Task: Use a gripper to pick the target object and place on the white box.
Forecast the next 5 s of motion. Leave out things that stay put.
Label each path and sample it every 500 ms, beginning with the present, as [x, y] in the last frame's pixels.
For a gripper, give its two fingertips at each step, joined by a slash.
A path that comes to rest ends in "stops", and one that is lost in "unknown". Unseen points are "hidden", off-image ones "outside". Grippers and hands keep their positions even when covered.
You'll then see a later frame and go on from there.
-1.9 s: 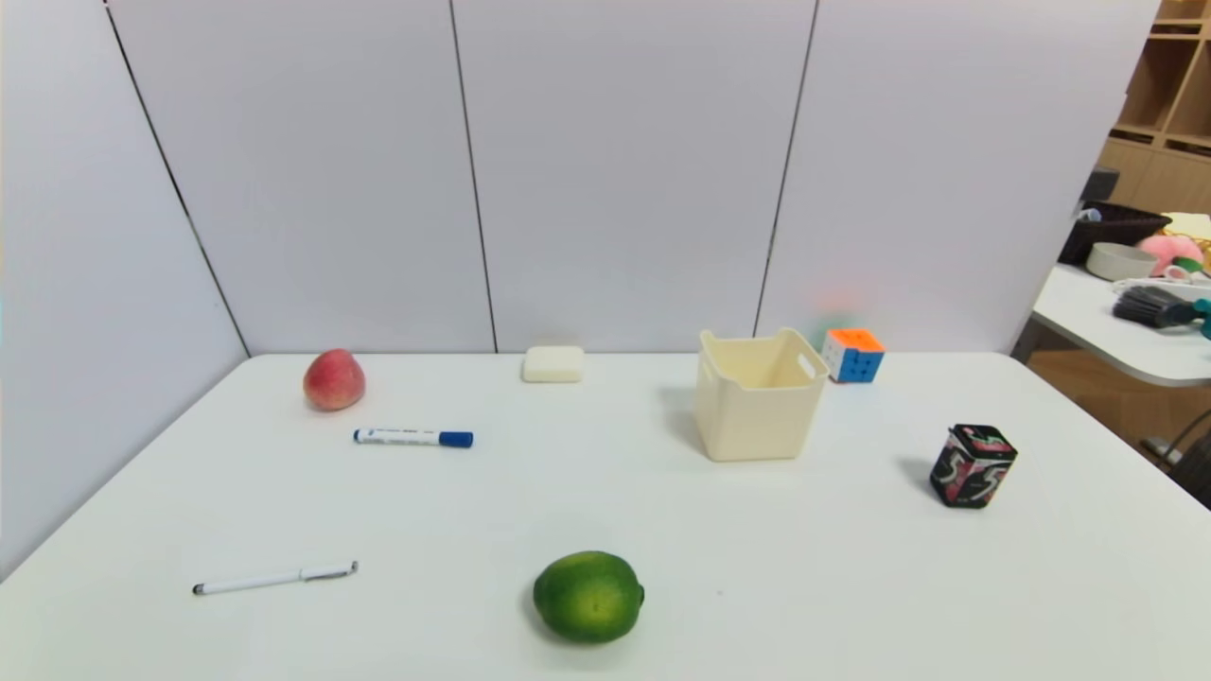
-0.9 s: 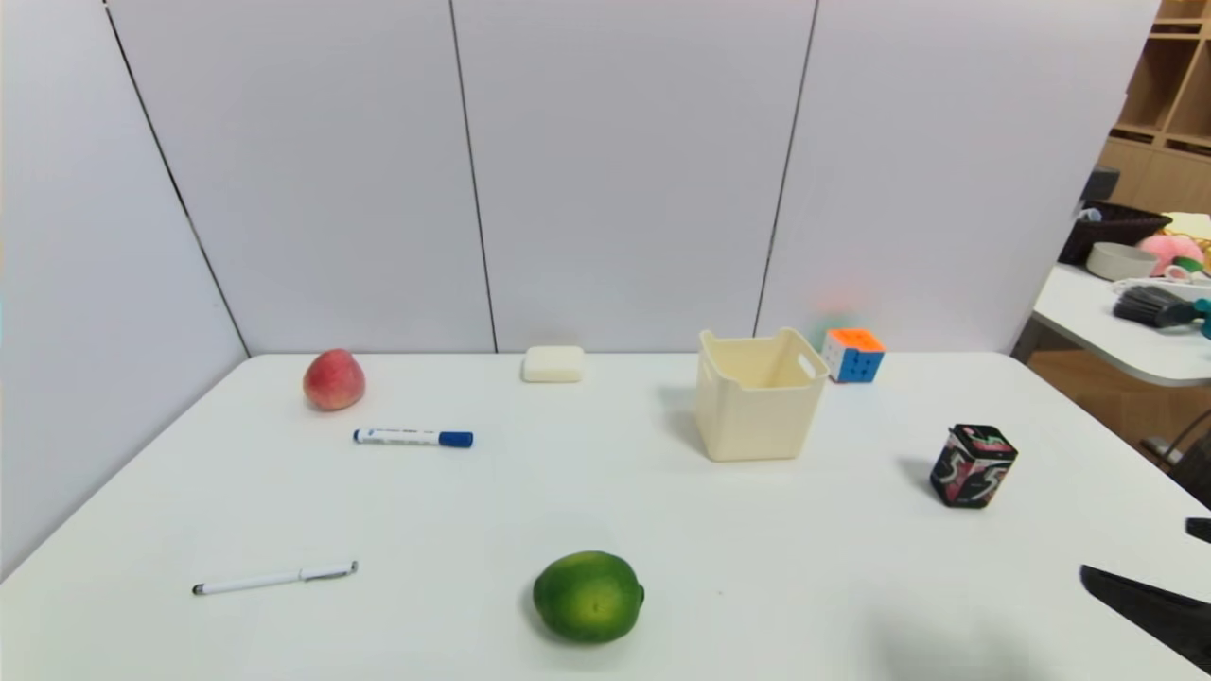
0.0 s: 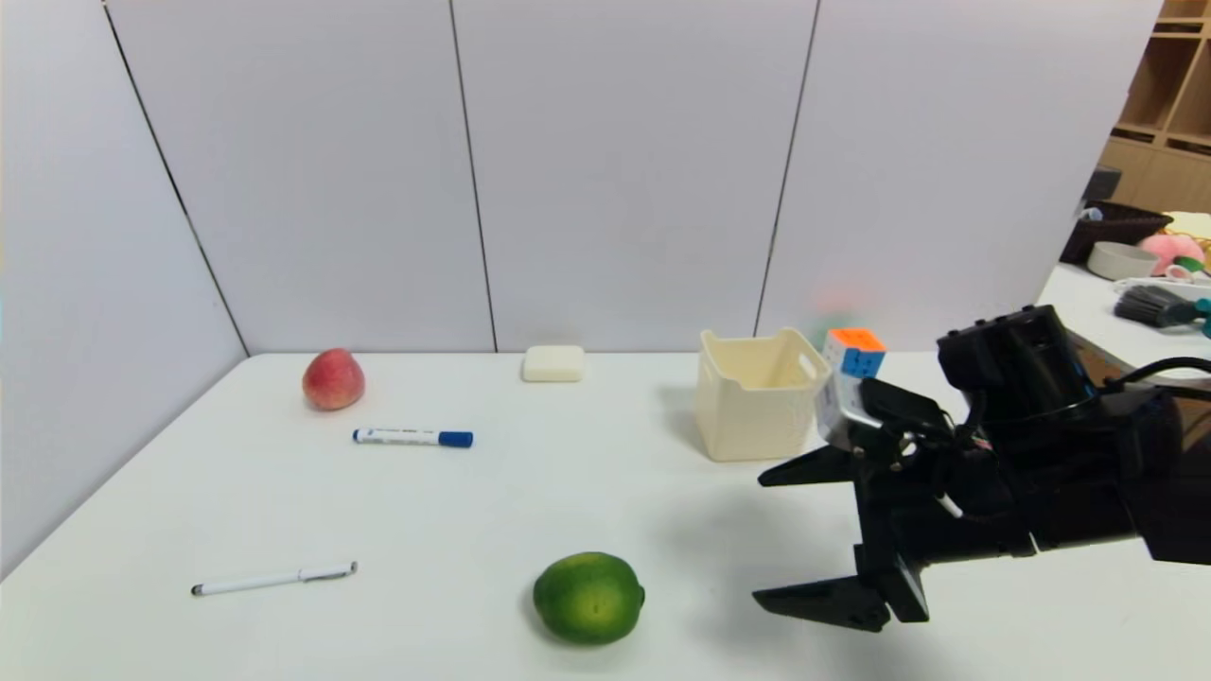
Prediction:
green lime: [588, 596] [588, 596] [588, 596] [588, 596] [587, 597] [592, 584] [631, 512] [713, 369] [741, 307] [746, 311] [744, 327]
robot's right gripper: [759, 609]/[763, 496] [661, 623]/[664, 504] [612, 660]/[617, 534] [578, 664]/[586, 542] [572, 675]/[580, 555] [573, 643]/[577, 572] [604, 564]/[611, 501] [686, 411]/[697, 363] [719, 322]/[735, 284] [721, 338]/[736, 304] [726, 355]/[741, 325]

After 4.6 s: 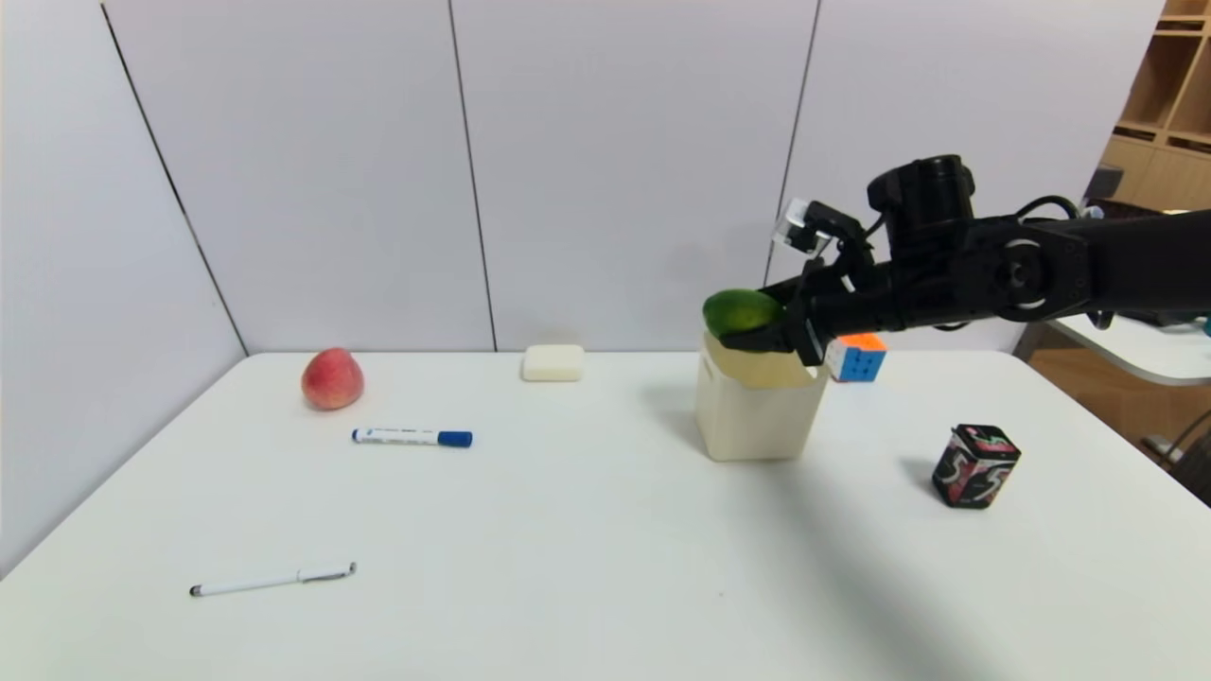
green lime: [745, 316] [744, 330] [750, 339] [751, 383] [749, 405] stops
robot's right gripper: [723, 344]/[737, 311] [725, 356]/[741, 326] [728, 359]/[743, 329] [728, 367]/[749, 325] [753, 349]/[778, 296] [916, 376]/[954, 308] [1091, 568]/[1170, 485] [1170, 663]/outside outside outside outside

